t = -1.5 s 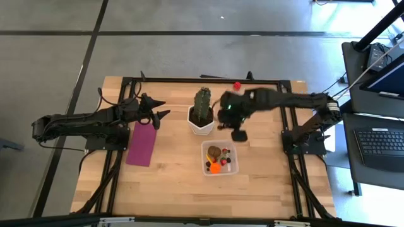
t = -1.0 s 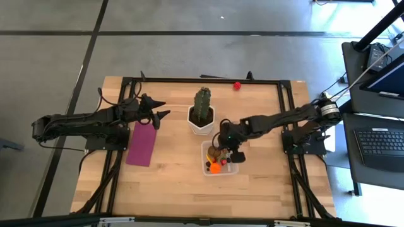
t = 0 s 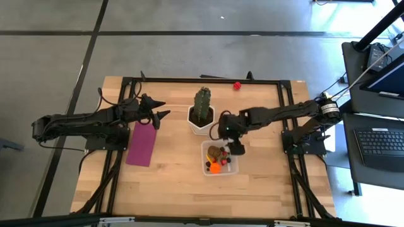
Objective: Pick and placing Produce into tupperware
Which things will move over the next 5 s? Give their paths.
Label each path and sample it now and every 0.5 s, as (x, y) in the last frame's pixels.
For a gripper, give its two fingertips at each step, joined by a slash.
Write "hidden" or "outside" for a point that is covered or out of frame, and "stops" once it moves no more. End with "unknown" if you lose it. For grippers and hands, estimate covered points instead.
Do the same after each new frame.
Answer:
robot's right gripper: (226, 147)/(224, 136) (223, 120)/(225, 105) (234, 84)/(244, 76) (233, 83)/(244, 78) (230, 85)/(241, 80) (231, 87)/(242, 82) (231, 88)/(241, 83) (231, 89)/(241, 83) (230, 90)/(240, 85) (231, 92)/(239, 87) (234, 90)/(240, 87)

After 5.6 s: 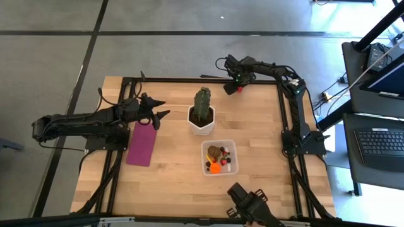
red round toy fruit: (239, 88) (239, 84) (232, 108) (226, 131) (221, 142) (217, 154) (217, 157) (218, 157) stops
robot's left gripper: (166, 102)/(170, 110) (166, 102)/(170, 110) (166, 102)/(170, 110) (166, 102)/(170, 110) (165, 103)/(169, 111) (165, 104)/(169, 112) (165, 104)/(169, 112) (165, 104)/(169, 112) (166, 99)/(170, 107) (150, 92)/(155, 100) (143, 94)/(147, 102)
robot's right gripper: (235, 92)/(241, 89) (234, 88)/(239, 86) (241, 89)/(245, 84) (224, 135)/(224, 128) (215, 161)/(215, 154) (214, 163)/(214, 154) (215, 162)/(215, 154) (215, 164)/(215, 153) (221, 123)/(221, 109) (259, 99)/(264, 88) (266, 102)/(272, 93)

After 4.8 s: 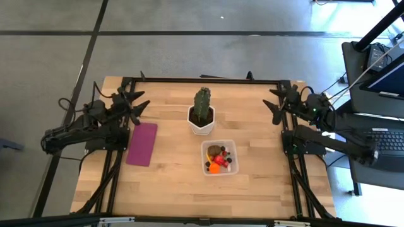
robot's left gripper: (145, 92)/(150, 100) (145, 95)/(149, 104) (153, 100)/(157, 108) stops

